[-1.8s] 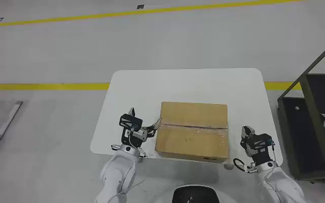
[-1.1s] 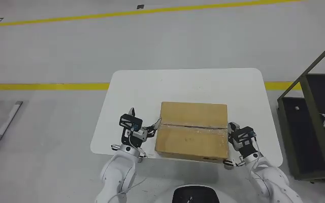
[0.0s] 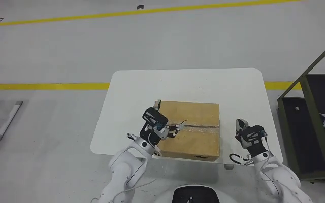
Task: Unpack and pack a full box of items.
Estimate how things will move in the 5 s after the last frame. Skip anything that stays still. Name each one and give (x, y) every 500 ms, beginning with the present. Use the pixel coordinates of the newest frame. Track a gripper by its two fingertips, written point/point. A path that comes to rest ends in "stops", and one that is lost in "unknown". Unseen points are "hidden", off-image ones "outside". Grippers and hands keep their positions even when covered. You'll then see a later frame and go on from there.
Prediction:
clear packing tape strip: (186, 127) (186, 127) (186, 127) (186, 127) (186, 127) (186, 127) (186, 127) (186, 127) (184, 127) (176, 125) (159, 120)
robot's left gripper: (158, 100)/(189, 123) (191, 104)/(215, 136) (197, 114)/(221, 145) (205, 111)/(226, 141) (212, 122)/(218, 130) (211, 121)/(220, 134) (207, 118)/(221, 138) (209, 121)/(218, 134) (212, 124)/(213, 125) (203, 115)/(203, 116) (159, 106)/(159, 107)
robot's right gripper: (235, 120)/(236, 119) (258, 126)/(258, 126) (268, 128)/(268, 128) (270, 130)/(271, 130) (271, 131)/(271, 131) (272, 132)/(272, 132) (272, 132)/(272, 132) (272, 131)/(272, 131) (271, 130)/(271, 130) (267, 128)/(268, 128) (261, 125)/(261, 125)

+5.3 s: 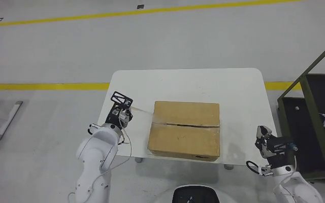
clear packing tape strip: (146, 115) (130, 115) (131, 117) (140, 120) (150, 122) (136, 126) (136, 126) (136, 126) (136, 126) (135, 128) (133, 129)
robot's left gripper: (129, 104)/(129, 104) (102, 105)/(102, 105) (86, 104)/(92, 105) (65, 106)/(100, 109) (138, 98)/(165, 118) (174, 105)/(193, 133) (171, 101)/(185, 129) (173, 99)/(183, 127) (177, 101)/(186, 130) (183, 99)/(190, 118) (194, 110)/(194, 111)
robot's right gripper: (257, 126)/(258, 126) (258, 126)/(258, 126) (259, 126)/(259, 125) (260, 126)/(260, 126) (261, 126)/(261, 126) (266, 128)/(267, 128) (270, 129)/(270, 129) (270, 128)/(271, 128) (270, 127)/(270, 127) (269, 127)/(269, 127) (267, 126)/(267, 126)

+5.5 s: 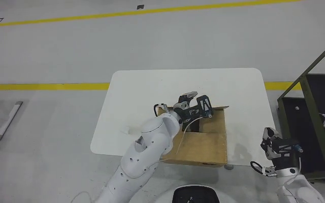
cardboard box: (191, 135) (191, 129) stops
robot's left gripper: (192, 91)/(198, 110) (189, 70)/(195, 99) (196, 72)/(197, 100) (198, 67)/(206, 97) (175, 80)/(197, 109) (145, 97)/(174, 117) stops
robot's right gripper: (264, 127)/(265, 127) (267, 128)/(268, 128) (269, 128)/(269, 128) (273, 124)/(273, 124) (252, 129)/(253, 128) (240, 137)/(240, 137) (232, 132)/(232, 131) (222, 138)/(229, 129) (219, 143)/(225, 133) (219, 145)/(221, 139) (215, 148)/(216, 147)

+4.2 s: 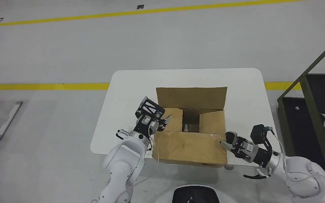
cardboard box: (191, 129) (190, 131) (189, 130) (188, 121) (189, 126) (190, 129) (191, 134) stops
robot's left gripper: (143, 98)/(173, 117) (143, 99)/(173, 118) (141, 98)/(171, 116) (138, 95)/(168, 113) (147, 97)/(173, 121) (151, 100)/(175, 125) (151, 99)/(176, 124) (150, 98)/(175, 122) stops
robot's right gripper: (219, 144)/(224, 135) (217, 147)/(219, 142) (218, 139)/(218, 139) (224, 127)/(224, 127) (222, 142)/(225, 134) (219, 163)/(223, 144) (219, 175)/(221, 158) (232, 183)/(235, 148) (249, 160)/(252, 134) (215, 157)/(215, 157) (228, 127)/(228, 127)

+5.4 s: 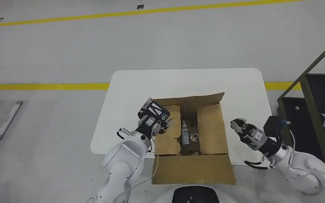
robot's left gripper: (147, 99)/(174, 121) (147, 99)/(174, 121) (147, 99)/(174, 121) (147, 99)/(174, 121) (147, 99)/(174, 121) (147, 99)/(174, 121) (150, 101)/(177, 124) (172, 111)/(192, 138) (170, 112)/(184, 139) (171, 118)/(177, 129) (175, 112)/(175, 113)
robot's right gripper: (229, 122)/(230, 121) (224, 111)/(224, 111) (204, 92)/(204, 92) (199, 91)/(200, 91) (220, 82)/(220, 82) (232, 111)/(232, 111) (220, 119)/(220, 119) (221, 117)/(221, 117) (224, 115)/(225, 115) (224, 115)/(224, 114) (223, 108)/(224, 108)

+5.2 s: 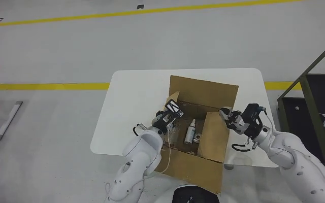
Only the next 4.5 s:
cardboard box: (193, 133) (192, 133) (190, 133) (190, 133) (188, 131) (184, 126) stops
small white spray bottle: (190, 132) (189, 132) (189, 132) (189, 132) (188, 131) (181, 129) stops
small tape roll: (198, 138) (197, 138) (197, 138) (197, 138) (196, 137) (190, 133) stops
clear plastic bottle: (173, 132) (172, 132) (172, 132) (172, 132) (171, 132) (166, 133) stops
robot's left gripper: (171, 110)/(173, 111) (144, 89)/(163, 111) (131, 90)/(147, 112) (130, 94)/(146, 115) (124, 89)/(145, 110) (122, 86)/(146, 107) (154, 92)/(183, 114) (171, 101)/(199, 123) (184, 108)/(212, 119) (187, 122)/(212, 124)
robot's right gripper: (217, 110)/(217, 110) (214, 116)/(214, 116) (224, 109)/(225, 109) (244, 116)/(244, 116) (226, 116)/(226, 116) (216, 109)/(216, 109) (230, 108)/(230, 108) (240, 111)/(240, 110) (239, 113)/(239, 113) (238, 113)/(238, 113)

